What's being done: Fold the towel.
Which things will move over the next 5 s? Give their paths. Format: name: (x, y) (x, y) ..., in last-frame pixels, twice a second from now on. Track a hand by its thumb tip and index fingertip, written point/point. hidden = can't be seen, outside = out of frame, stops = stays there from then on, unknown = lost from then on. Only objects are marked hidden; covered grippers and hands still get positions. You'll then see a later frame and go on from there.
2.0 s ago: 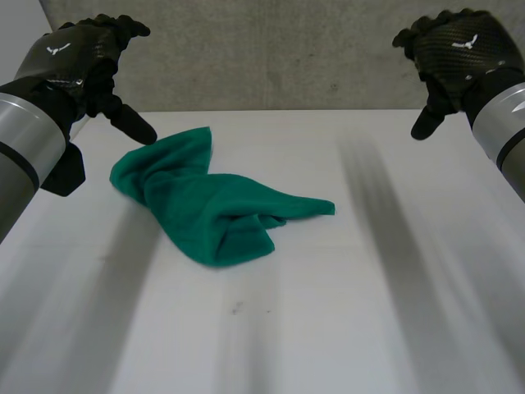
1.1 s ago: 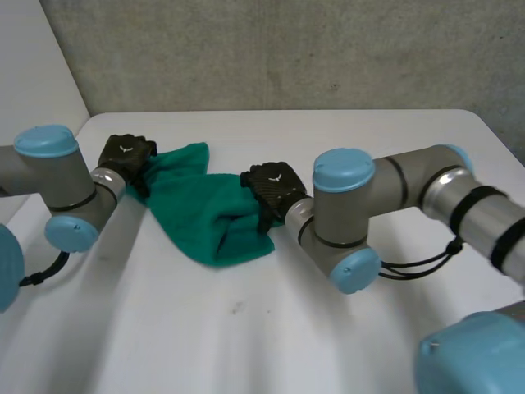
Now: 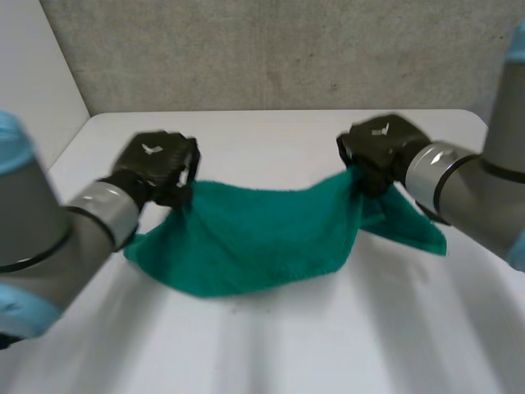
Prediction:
green towel: (275, 234) (262, 215) (262, 215) (262, 215) (260, 215) (256, 215) (244, 220) (228, 228) (212, 236) (205, 239) (205, 238)
left robot hand: (184, 202)/(189, 189) (213, 190)/(229, 127) (194, 238)/(205, 176) (202, 250)/(209, 209) (203, 226)/(208, 198) (200, 176)/(203, 160) (188, 159)/(190, 147) (168, 163)/(169, 151) (149, 167)/(148, 155) (139, 168)/(138, 156) (141, 166)/(139, 154)
right robot hand: (363, 188)/(349, 167) (353, 201)/(344, 142) (370, 236)/(342, 182) (370, 244)/(341, 188) (352, 255)/(329, 198) (322, 266)/(308, 211) (310, 276)/(297, 225) (309, 285)/(294, 240) (308, 295)/(291, 254) (303, 283)/(285, 250) (299, 272)/(287, 250)

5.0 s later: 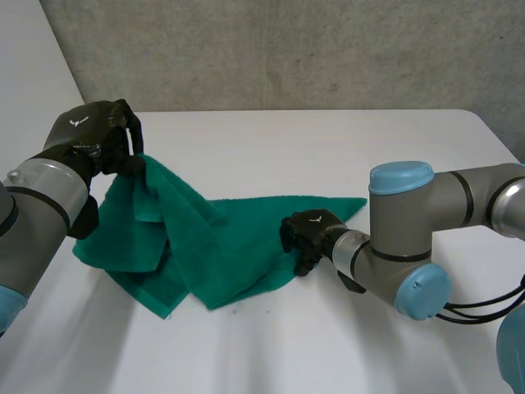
green towel: (205, 238) (208, 233) (261, 242) (259, 57) (262, 88) (268, 173) (274, 225) (283, 230) (292, 235) (259, 205) (217, 166)
left robot hand: (141, 166)/(139, 154) (144, 171)/(142, 158) (179, 224)/(178, 213) outside outside outside (127, 276)/(129, 213) (119, 264)/(125, 222) (111, 251)/(120, 230) outside outside
right robot hand: (299, 272)/(287, 250) (339, 176)/(330, 165) (408, 222)/(395, 211) outside outside outside (436, 229)/(424, 215) (446, 245)/(431, 230) (456, 260)/(438, 246) (401, 261)/(387, 236) (331, 258)/(321, 220)

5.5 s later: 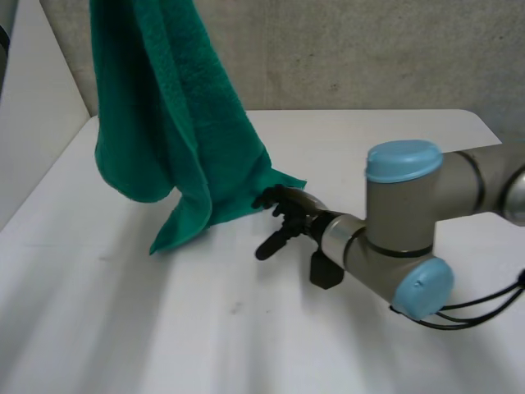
green towel: (174, 127) (168, 148) (169, 172) (159, 168) (159, 177) (154, 180) (146, 183) (139, 188) (158, 178) (274, 221) (299, 180)
left robot hand: outside outside outside outside outside outside outside outside outside (117, 205)/(121, 191) (123, 172)/(126, 157)
right robot hand: (260, 255)/(255, 204) (171, 250)/(173, 228) (352, 180)/(341, 172) (208, 345)/(187, 271) (176, 303)/(168, 274) (169, 323)/(161, 270) (158, 342)/(149, 266) (129, 335)/(126, 265) (212, 276)/(203, 244) (400, 229)/(381, 213) (423, 184)/(406, 169)

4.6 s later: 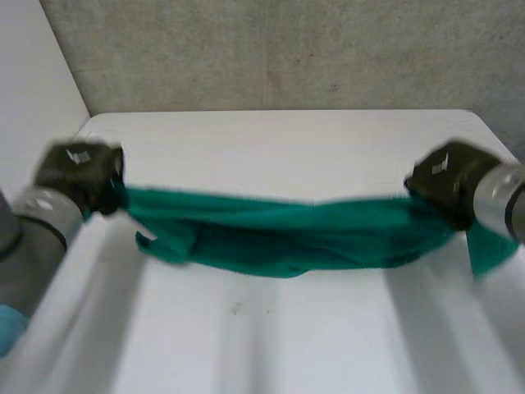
green towel: (302, 232) (298, 167) (296, 125) (297, 181) (299, 224) (300, 227) (290, 114) (292, 177) (299, 237) (300, 225) (297, 222)
left robot hand: (117, 205)/(121, 191) (124, 163)/(127, 148) (131, 141)/(135, 126) (140, 200)/(144, 184) (128, 254)/(135, 236) (116, 239)/(125, 221) (118, 111)/(122, 95) (121, 225)/(129, 205) (136, 274)/(148, 245) (155, 217)/(167, 179) (159, 197)/(172, 152)
right robot hand: (441, 221)/(421, 206) (419, 175)/(403, 160) (405, 153)/(396, 135) (430, 222)/(434, 200) (466, 271)/(458, 250) (495, 246)/(476, 226) (489, 121)/(479, 102) (495, 224)/(480, 206) (478, 263)/(460, 241) (439, 212)/(425, 181) (430, 206)/(413, 160)

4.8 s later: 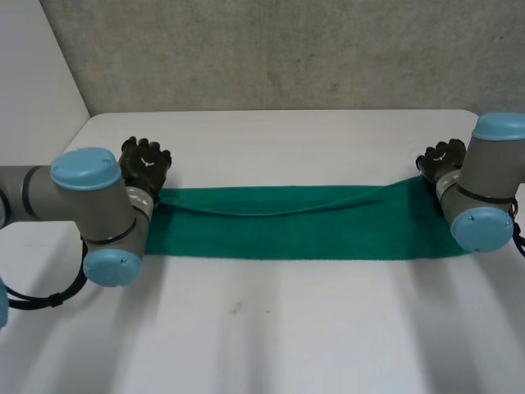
green towel: (298, 222) (295, 222) (295, 222) (300, 224) (304, 226) (307, 229) (304, 235) stops
left robot hand: (156, 199)/(168, 156) (163, 195)/(179, 146) (142, 198)/(153, 130) (141, 212)/(152, 143) (140, 227)/(150, 156) (155, 236)/(167, 163) (226, 231)/(247, 157) (244, 261)/(258, 196) (230, 263)/(240, 196) (226, 244)/(235, 172) (222, 225)/(231, 148)
right robot hand: (435, 205)/(419, 163) (424, 206)/(403, 156) (438, 199)/(426, 140) (389, 203)/(370, 153) (341, 207)/(314, 167) (309, 219)/(276, 181) (348, 257)/(317, 203) (392, 275)/(374, 229) (382, 269)/(366, 217) (354, 253)/(337, 195) (326, 236)/(308, 172)

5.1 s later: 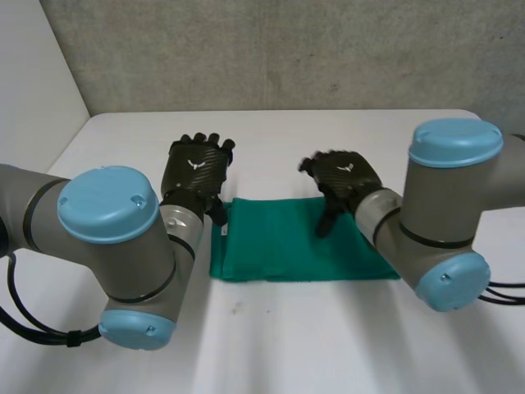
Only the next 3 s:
green towel: (305, 238) (308, 238) (312, 238) (313, 237) (277, 241) (268, 243) (268, 244)
left robot hand: (221, 222)/(230, 144) (222, 240)/(233, 164) (220, 243)/(232, 167) (218, 243)/(230, 167) (204, 227)/(213, 148) (237, 256)/(243, 187) (218, 220)/(225, 144)
right robot hand: (321, 233)/(302, 167) (374, 262)/(365, 217) (394, 259)/(386, 224) (404, 250)/(394, 223) (277, 262)/(253, 220) (296, 255)/(276, 199) (341, 198)/(329, 130)

